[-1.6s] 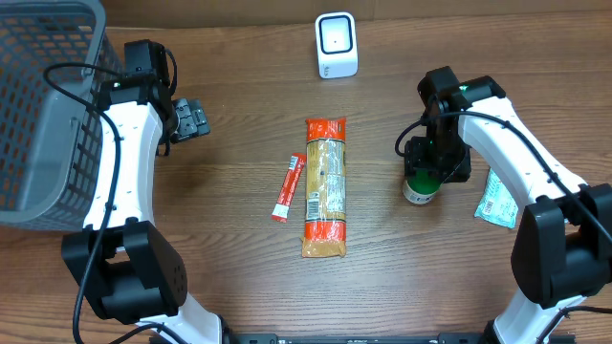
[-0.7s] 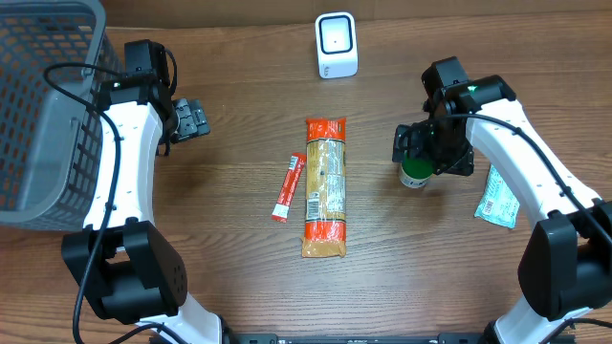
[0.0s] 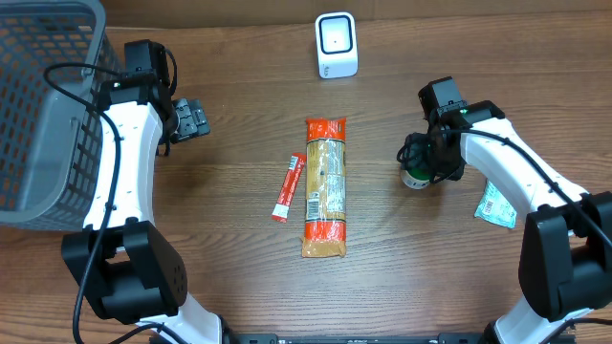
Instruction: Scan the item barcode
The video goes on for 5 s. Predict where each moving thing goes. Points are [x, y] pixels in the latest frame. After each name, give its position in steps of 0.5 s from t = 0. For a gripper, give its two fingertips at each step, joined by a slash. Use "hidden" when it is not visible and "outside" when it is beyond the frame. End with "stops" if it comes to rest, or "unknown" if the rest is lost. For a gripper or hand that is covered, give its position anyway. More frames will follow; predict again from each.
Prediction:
right gripper: [402, 164]/[444, 178] [401, 168]/[444, 180] [399, 171]/[442, 183] [393, 173]/[434, 183] [390, 175]/[433, 183] stops

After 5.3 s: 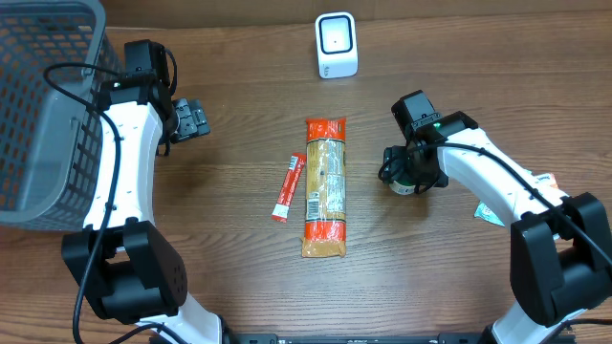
jar with green lid: [405, 179] [405, 179] [405, 179] [405, 178] [405, 176] hidden [347, 49] [338, 14] [336, 9] [341, 8] [349, 8]
right gripper: [387, 174]/[427, 183] [388, 176]/[425, 185] [388, 177]/[425, 186] [388, 176]/[425, 185] [387, 161]/[423, 169] [372, 108]/[408, 108] [351, 77]/[364, 54] [333, 32]/[342, 2] [329, 23]/[346, 5] [332, 21]/[353, 8] [341, 24]/[363, 8]

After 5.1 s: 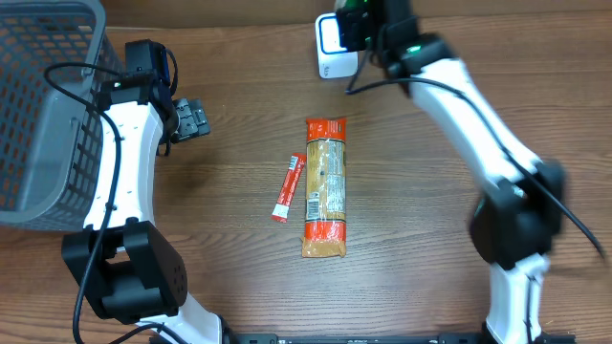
jar with green lid: [351, 9] [449, 128] [457, 156] [461, 174] stops
spaghetti pack with orange ends: [325, 187] [325, 187] [325, 187] [325, 187] [325, 187] [325, 187] [325, 187] [326, 187] [329, 188] [333, 188] [342, 188]
right gripper: [343, 25]/[364, 9] [429, 127]/[471, 129] [438, 152]/[478, 156] [440, 168]/[488, 173] [427, 171]/[490, 176] [391, 178]/[446, 182] [355, 186]/[402, 187] [325, 192]/[366, 192] [322, 192]/[363, 191] [318, 191]/[359, 190] [324, 190]/[361, 183]

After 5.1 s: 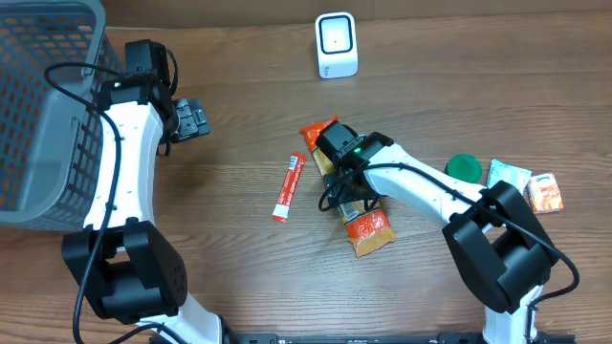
spaghetti pack with orange ends: [345, 187] [345, 187] [344, 187] [344, 187] [348, 192] [361, 204] [360, 203] [358, 203] [358, 203] [356, 199] [363, 164]
right gripper: [329, 190]/[363, 181] [318, 188]/[363, 177] [317, 189]/[361, 176] [315, 189]/[360, 175] [327, 190]/[357, 177] [336, 198]/[368, 183] [336, 195]/[365, 182] [337, 193]/[362, 181] [337, 192]/[361, 180] [338, 189]/[361, 178] [347, 173]/[380, 159]

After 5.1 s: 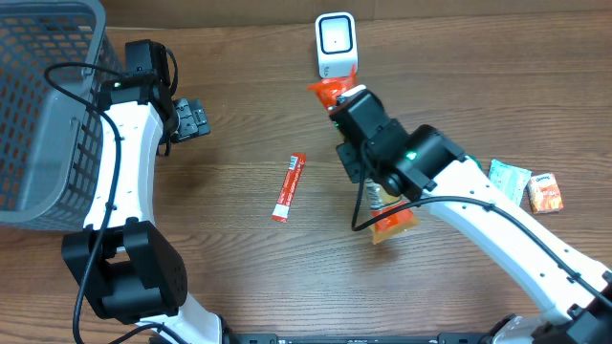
spaghetti pack with orange ends: [364, 157] [380, 163] [381, 164] [381, 165] [367, 129] [354, 93] [340, 56] [330, 30] [319, 3] [322, 15] [354, 10]
right gripper: [349, 170]/[383, 156] [364, 177]/[399, 161] [365, 177]/[400, 161] [364, 177]/[400, 161] [351, 139]/[384, 123] [338, 100]/[369, 85] [325, 62]/[354, 47] [311, 36]/[333, 23] [297, 10]/[312, 0] [302, 22]/[313, 2] [327, 17]/[348, 1]

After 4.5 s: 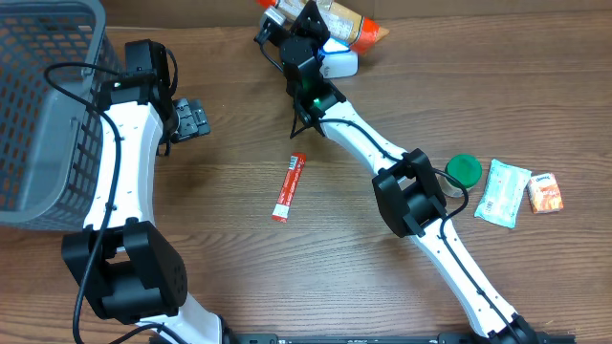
jar with green lid: [461, 176] [461, 176] [461, 176] [461, 176] [459, 176] [472, 176] [486, 176] hidden [491, 176] stops
spaghetti pack with orange ends: [322, 15] [354, 10] [413, 65] [406, 137] [403, 179] [423, 183] [443, 187] stops
light teal packet: [502, 193] [502, 193] [502, 193] [502, 193] [502, 193] hidden hidden hidden [516, 194] stops
right gripper: [302, 22]/[313, 2] [327, 17]/[348, 1] [392, 68]/[428, 56] [393, 117]/[422, 114] [388, 159]/[416, 156] [404, 161]/[440, 159] [420, 164]/[465, 162] [369, 150]/[417, 150] [298, 165]/[352, 166] [277, 188]/[318, 192] [282, 191]/[307, 197]

